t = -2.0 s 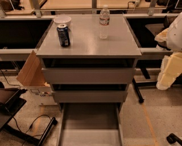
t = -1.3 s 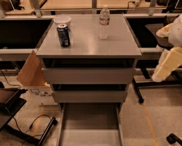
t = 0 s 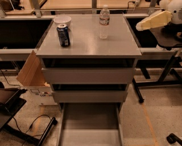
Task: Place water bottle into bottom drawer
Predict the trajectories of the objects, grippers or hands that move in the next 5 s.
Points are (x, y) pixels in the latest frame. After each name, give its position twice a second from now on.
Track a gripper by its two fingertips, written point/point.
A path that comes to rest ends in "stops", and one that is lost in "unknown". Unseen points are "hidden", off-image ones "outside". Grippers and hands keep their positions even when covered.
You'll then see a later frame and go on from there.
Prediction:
clear plastic water bottle: (104, 23) (104, 23) (104, 23) (104, 23) (104, 23) (104, 23) (104, 23) (104, 22) (104, 23) (103, 22) (107, 17)
robot gripper with yellow fingers: (137, 27)/(160, 4) (125, 25)/(148, 6) (106, 23)/(128, 10) (99, 24)/(121, 13) (96, 25)/(117, 14) (96, 24)/(115, 14) (96, 20)/(109, 13) (97, 19)/(106, 15) (98, 19)/(104, 15) (98, 18)/(104, 15) (101, 12)/(108, 9)

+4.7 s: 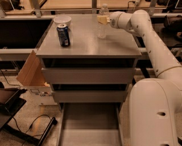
clear plastic water bottle: (103, 22) (109, 15) (113, 22) (115, 33) (114, 37) (115, 42) (122, 47) (120, 62) (116, 75) (110, 87) (98, 106)
robot gripper with yellow fingers: (98, 18)/(104, 15) (102, 9)/(110, 6) (106, 18)/(116, 13) (108, 29)/(119, 24) (107, 33)/(118, 27) (108, 39)/(120, 32) (114, 44)/(127, 36) (113, 58)/(126, 50) (109, 71)/(122, 64) (105, 83)/(117, 77) (92, 104)/(103, 97)

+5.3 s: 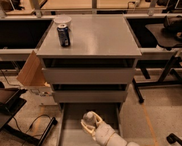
clear plastic water bottle: (89, 122) (84, 124) (81, 123) (78, 121) (76, 116) (76, 114) (75, 115) (74, 117) (74, 120) (74, 123) (74, 124)
robot gripper with yellow fingers: (82, 121)/(92, 112) (77, 124)/(86, 115) (74, 124)/(82, 115) (72, 121)/(80, 113) (71, 116)/(78, 109) (71, 115)/(77, 108) (71, 116)/(76, 109) (70, 118)/(76, 112) (69, 120)/(76, 114) (69, 122)/(75, 116) (69, 123)/(75, 117)

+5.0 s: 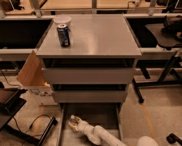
robot gripper with yellow fingers: (69, 123)/(75, 117) (68, 124)/(75, 117) (67, 126)/(75, 117) (66, 131)/(79, 115) (71, 135)/(84, 115) (78, 138)/(89, 117) (86, 142)/(94, 118) (88, 142)/(96, 117) (91, 143)/(97, 116) (93, 143)/(100, 115) (96, 143)/(106, 115)

